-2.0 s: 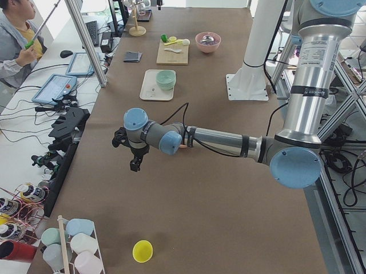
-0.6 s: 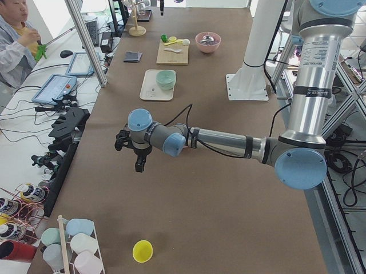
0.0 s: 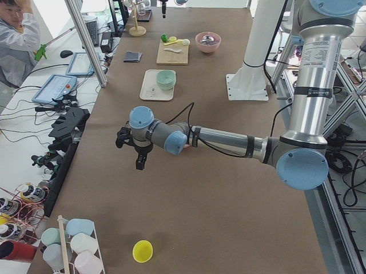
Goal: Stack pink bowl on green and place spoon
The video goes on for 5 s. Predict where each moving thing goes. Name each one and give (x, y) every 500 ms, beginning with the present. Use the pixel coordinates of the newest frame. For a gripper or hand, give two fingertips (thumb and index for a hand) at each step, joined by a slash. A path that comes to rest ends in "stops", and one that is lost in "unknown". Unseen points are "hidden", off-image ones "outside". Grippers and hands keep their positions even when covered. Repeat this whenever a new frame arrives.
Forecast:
small pink bowl: (182, 139) (182, 139) (182, 139) (182, 139) (181, 138) (181, 136) (181, 123) (175, 99) (164, 74) (163, 73) (161, 72)
left gripper: (139, 170)/(141, 168) (151, 163)/(153, 161) (162, 156)/(164, 154) (174, 149)/(176, 148) (180, 147)/(181, 145) (185, 146)/(186, 143) (183, 133)/(184, 131) (176, 108)/(177, 106) (168, 82)/(169, 80) (165, 81)/(166, 79) (162, 79)/(163, 78)
right gripper: (164, 18)/(164, 17) (164, 22)/(164, 21) (164, 26)/(164, 25) (164, 31)/(164, 29) (164, 37)/(164, 36) (164, 43)/(165, 42) (166, 54)/(167, 53) (169, 55)/(170, 53) (170, 48)/(171, 47) stops
hand on the left: (18, 2)/(15, 1) (29, 16)/(28, 17) (40, 30)/(41, 33) (50, 45)/(53, 49) (51, 47)/(55, 50) (52, 48)/(55, 50) (41, 54)/(43, 57) (34, 58)/(37, 62) (35, 59)/(38, 62) stops

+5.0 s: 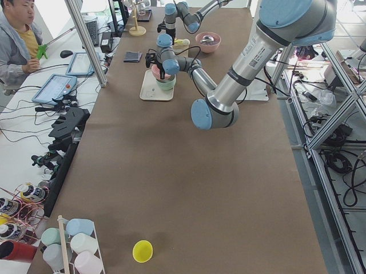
white spoon: (173, 49) (170, 49) (166, 49) (164, 52) (162, 58) (163, 64) (168, 70) (171, 74) stops
left gripper: (162, 79)/(163, 78) (164, 84)/(165, 82) (166, 88)/(168, 87) (168, 97)/(170, 95) (169, 109)/(171, 107) (170, 119)/(171, 117) (169, 123)/(170, 122) (167, 134)/(168, 132) (162, 156)/(164, 154) (158, 172)/(160, 169) (156, 173)/(158, 171)
right gripper: (170, 49)/(170, 47) (168, 49)/(168, 48) (165, 49)/(165, 48) (163, 52)/(163, 51) (161, 59)/(161, 58) (159, 59)/(160, 58) (157, 40)/(159, 38) (156, 26)/(159, 23) (160, 21)/(161, 19) (162, 17)/(162, 16) (161, 17)/(162, 16)
hand on the left: (37, 59)/(39, 63) (36, 54)/(39, 57) (35, 48)/(38, 51) (33, 41)/(36, 44) (30, 34)/(33, 34) (29, 28)/(30, 26) (29, 28)/(31, 27) (31, 31)/(33, 30) (36, 39)/(39, 40) (38, 44)/(43, 46) (36, 44)/(41, 47)

